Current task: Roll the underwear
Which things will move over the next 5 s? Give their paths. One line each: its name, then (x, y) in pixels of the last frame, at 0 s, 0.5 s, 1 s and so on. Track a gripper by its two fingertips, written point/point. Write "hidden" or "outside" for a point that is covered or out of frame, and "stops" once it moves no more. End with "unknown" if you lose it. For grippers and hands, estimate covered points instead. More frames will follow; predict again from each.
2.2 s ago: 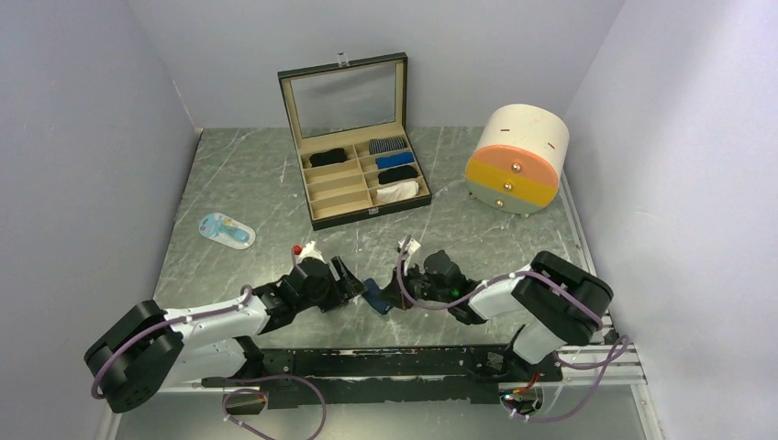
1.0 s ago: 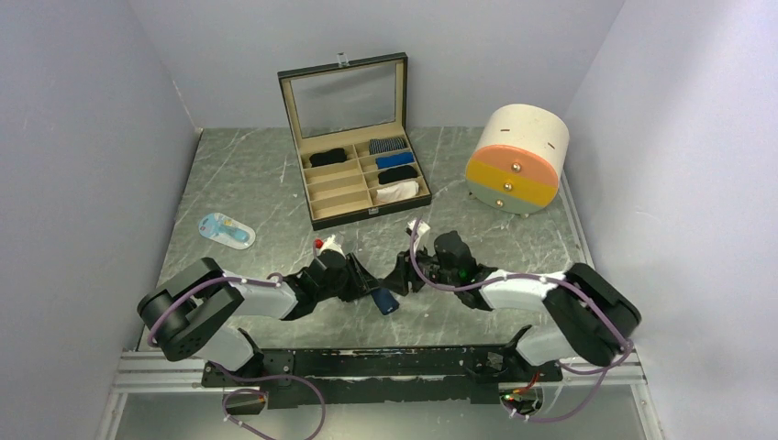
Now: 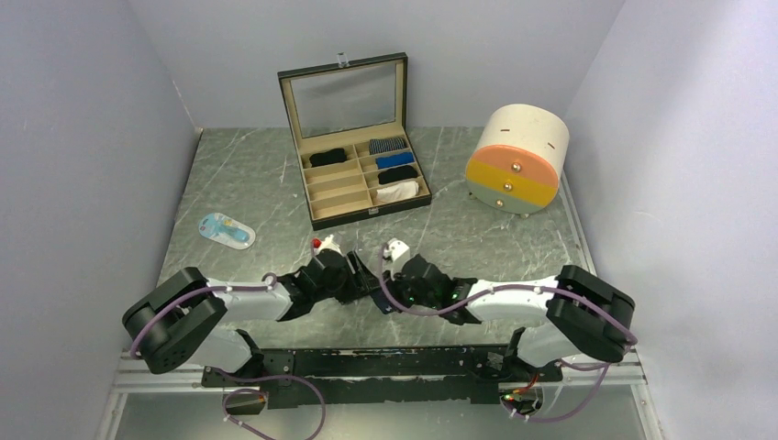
rolled navy underwear: (382, 298) (391, 295) (393, 297) (394, 298) (394, 297) (395, 297) (397, 295) (388, 272) (365, 201) (345, 169) (335, 163)
robot's left gripper: (367, 290)/(381, 282) (375, 290)/(391, 282) (386, 291)/(397, 284) (392, 289)/(396, 287) (391, 288)/(400, 286) (386, 295)/(403, 291) (396, 297)/(397, 296) (390, 282)/(391, 283) (366, 204)/(368, 205) (342, 163)/(343, 164) (332, 164)/(333, 165)
robot's right gripper: (381, 295)/(383, 294) (394, 292)/(396, 291) (393, 296)/(396, 294) (393, 291)/(402, 285) (400, 301)/(401, 301) (398, 301)/(399, 301) (396, 302)/(403, 301) (416, 267)/(433, 268) (430, 253)/(444, 254) (424, 253)/(437, 254) (421, 251)/(434, 252)

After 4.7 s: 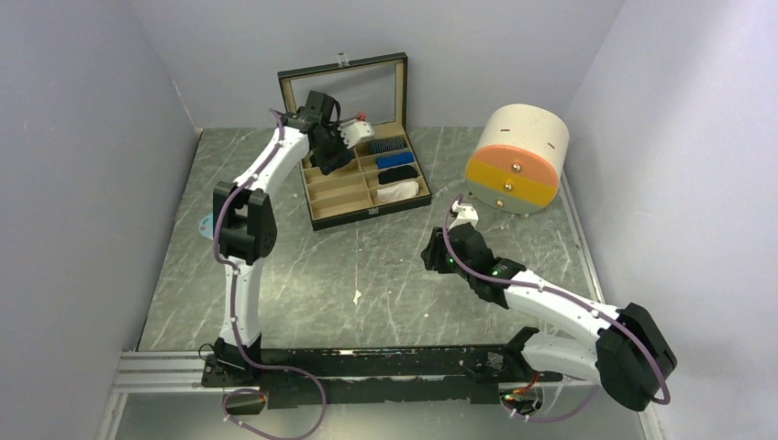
robot's left gripper: (335, 160)/(335, 161) (334, 163)/(334, 164) (335, 166)/(335, 168) (336, 170)/(336, 172) (334, 172)/(334, 173) (333, 180)/(333, 181) (331, 166)/(335, 185) (330, 160)/(334, 179) (333, 150)/(334, 156) (335, 164)/(335, 164) (331, 152)/(345, 170)
robot's right gripper: (423, 253)/(436, 253) (420, 251)/(433, 251) (418, 253)/(432, 253) (418, 252)/(431, 252) (416, 252)/(429, 252) (413, 250)/(428, 250) (411, 248)/(426, 248) (410, 249)/(424, 249) (408, 249)/(421, 249) (407, 249)/(420, 249) (399, 216)/(429, 215)

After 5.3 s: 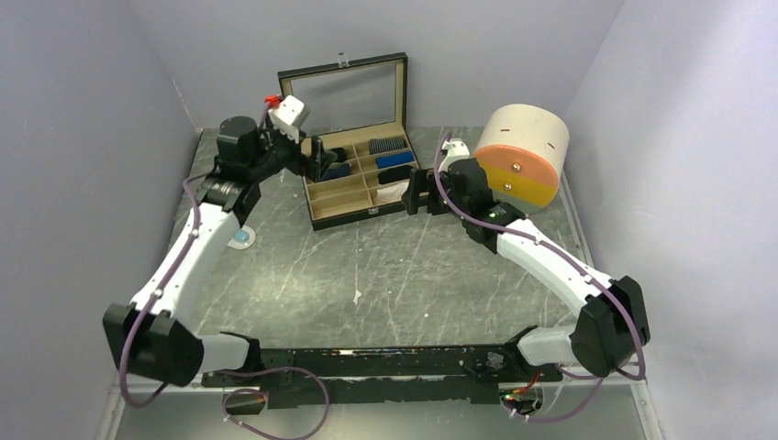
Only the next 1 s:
robot's left gripper: (307, 135)/(336, 154) (263, 186)/(300, 186) (232, 195)/(269, 187)
robot's right gripper: (404, 197)/(436, 193) (428, 184)/(463, 181) (459, 162)/(495, 165)

